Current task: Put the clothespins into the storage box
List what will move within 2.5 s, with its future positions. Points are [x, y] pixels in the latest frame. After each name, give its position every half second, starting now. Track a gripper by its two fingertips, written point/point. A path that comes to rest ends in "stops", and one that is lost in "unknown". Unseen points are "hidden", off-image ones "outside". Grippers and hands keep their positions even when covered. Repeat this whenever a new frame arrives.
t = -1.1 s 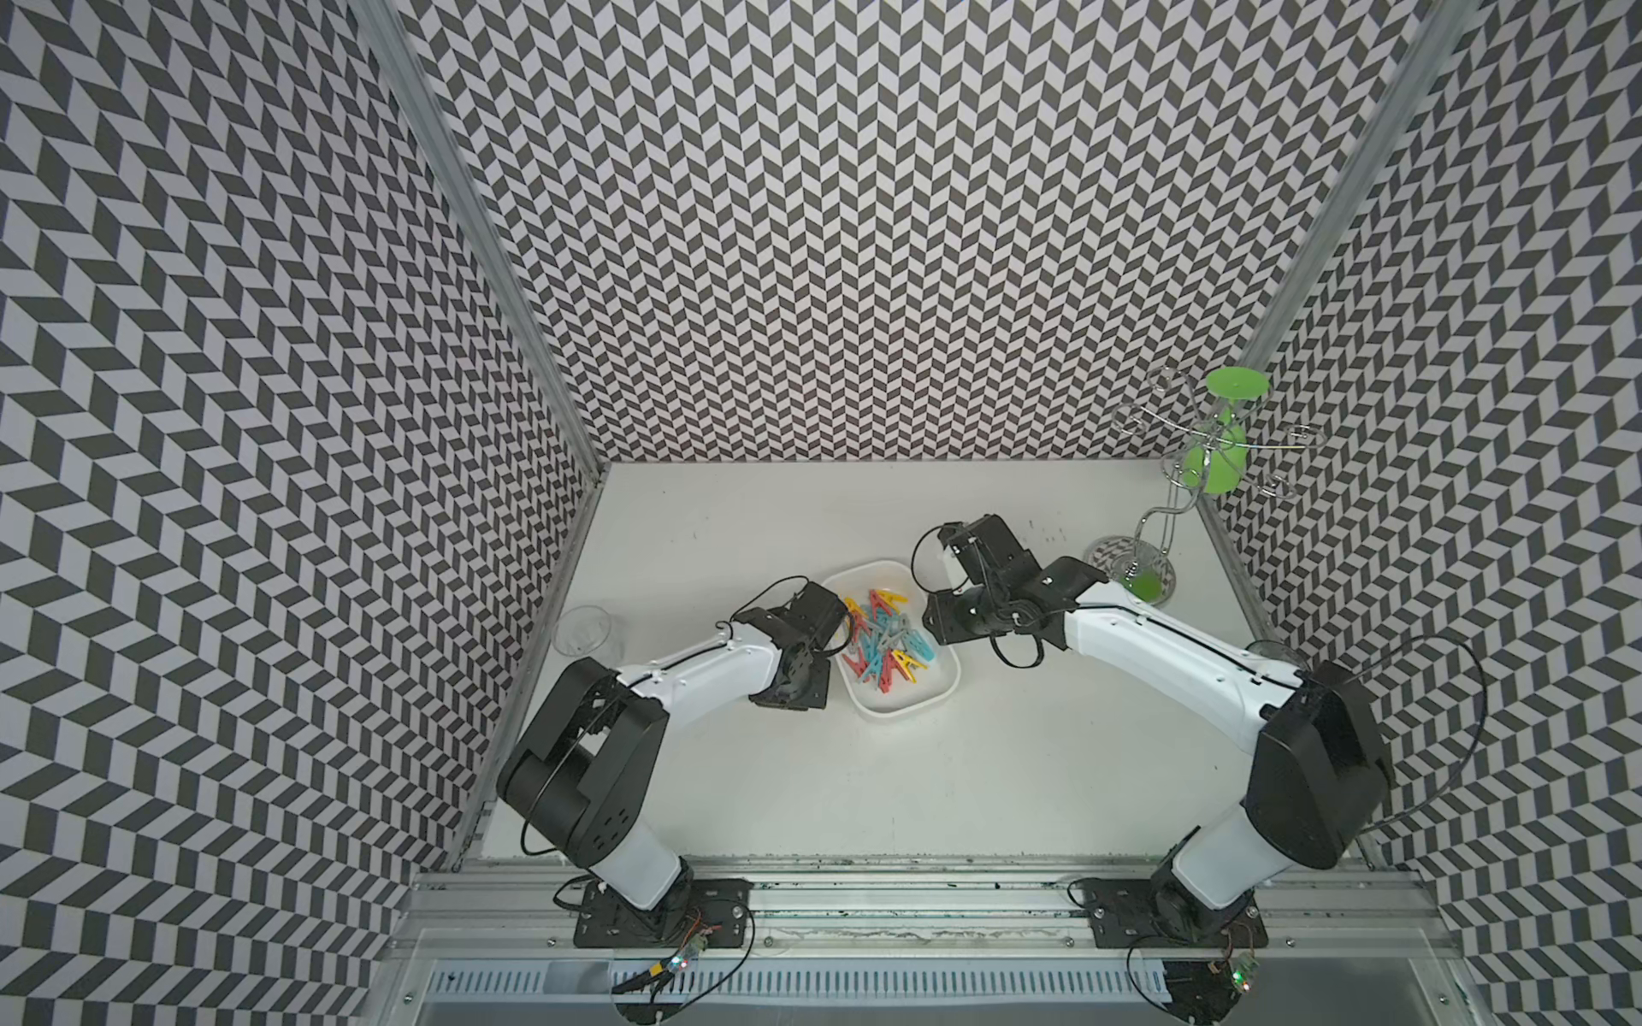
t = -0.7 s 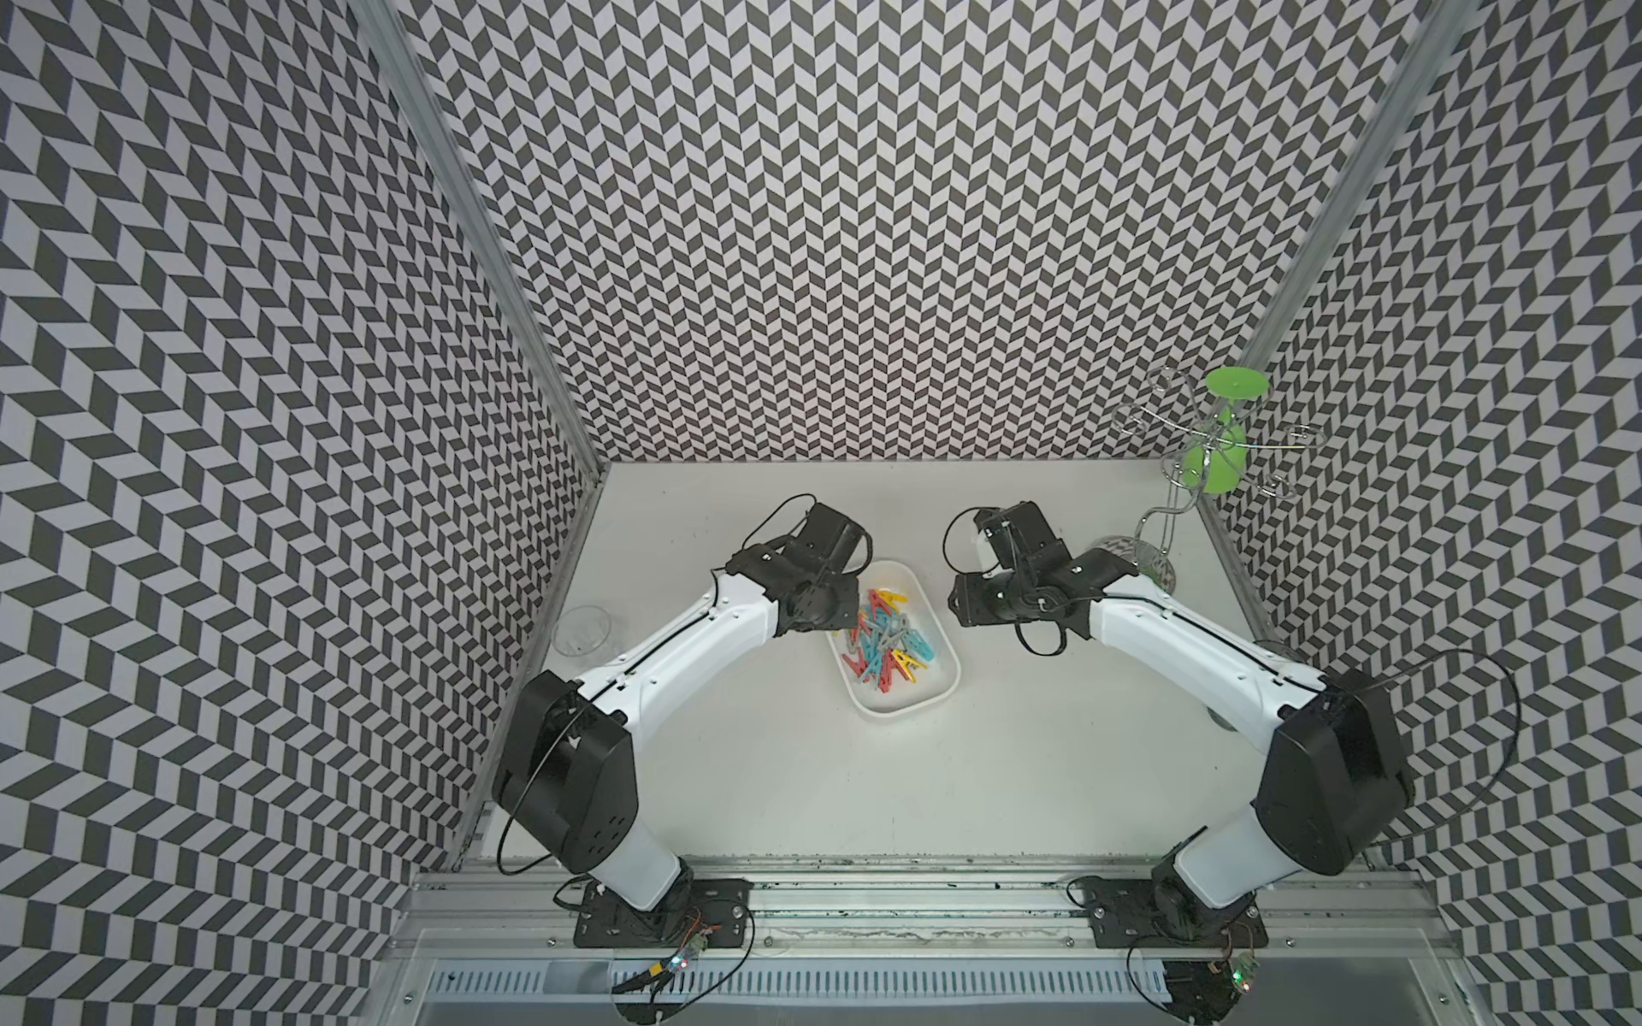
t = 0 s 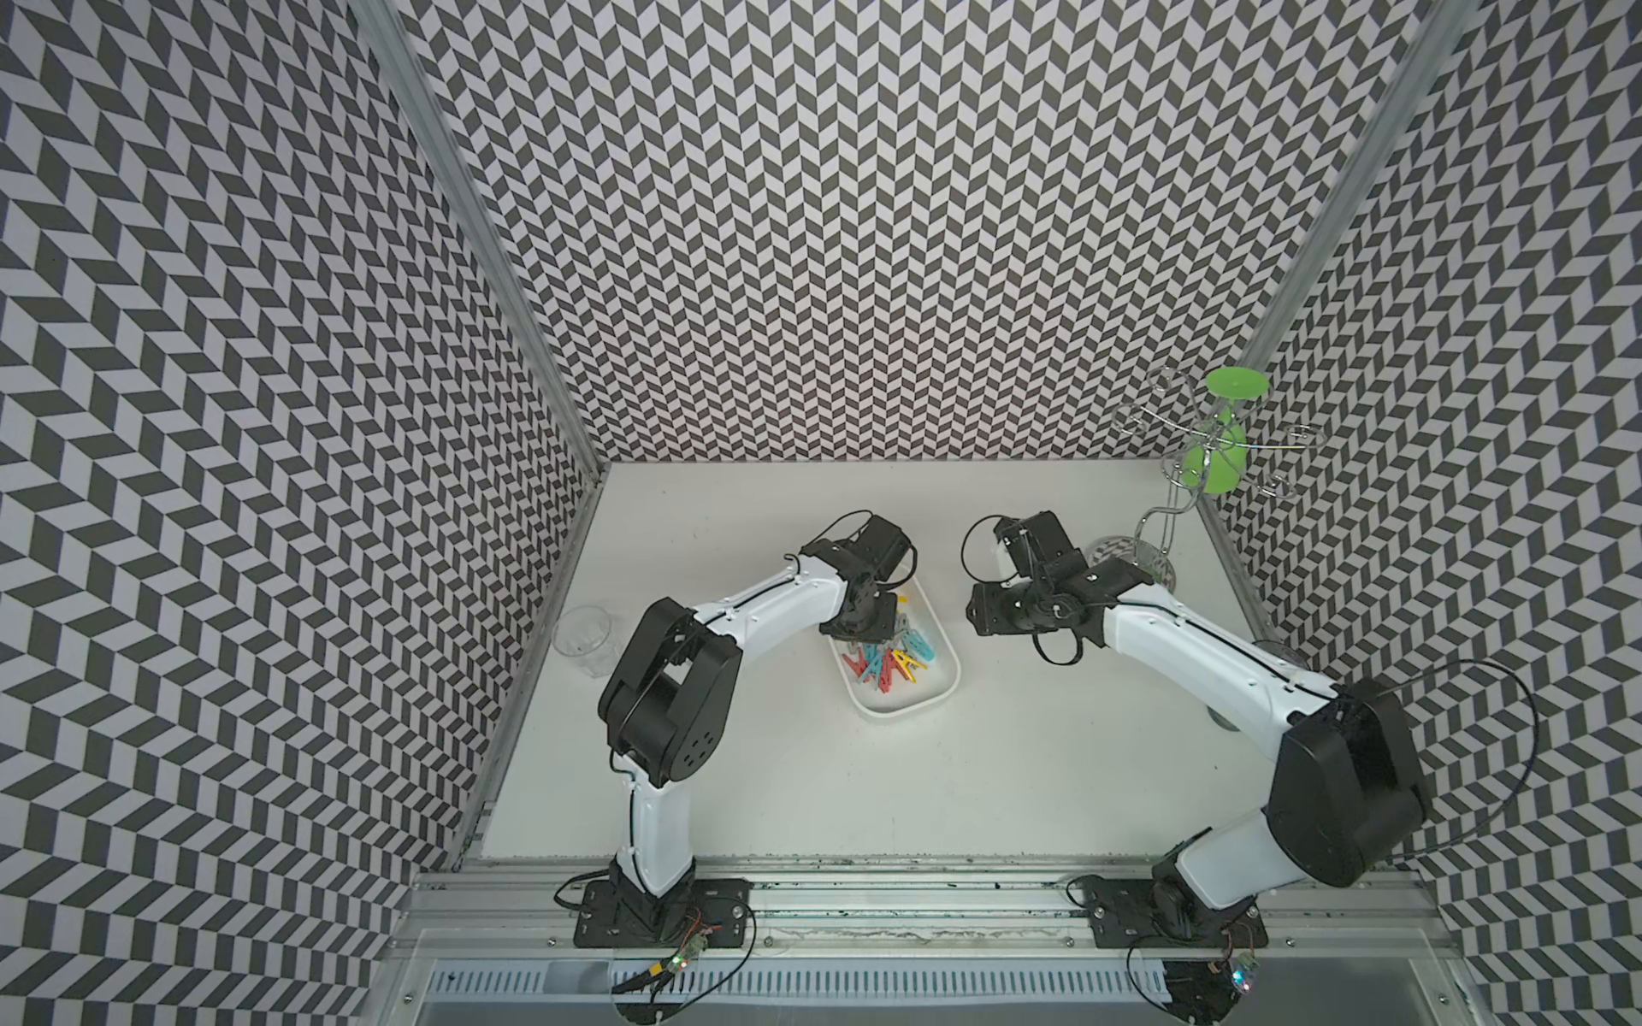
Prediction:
robot's left gripper: [860, 629]/[875, 630] [716, 532]/[775, 514] [640, 596]/[698, 573] [652, 600]/[714, 591] [665, 583]/[728, 583] [665, 582]/[728, 582]
robot's right gripper: [970, 612]/[1000, 611] [1015, 569]/[1075, 573] [1079, 570]/[1141, 582] [1103, 592]/[1167, 606] [1103, 580]/[1168, 594] [1103, 578]/[1168, 592]

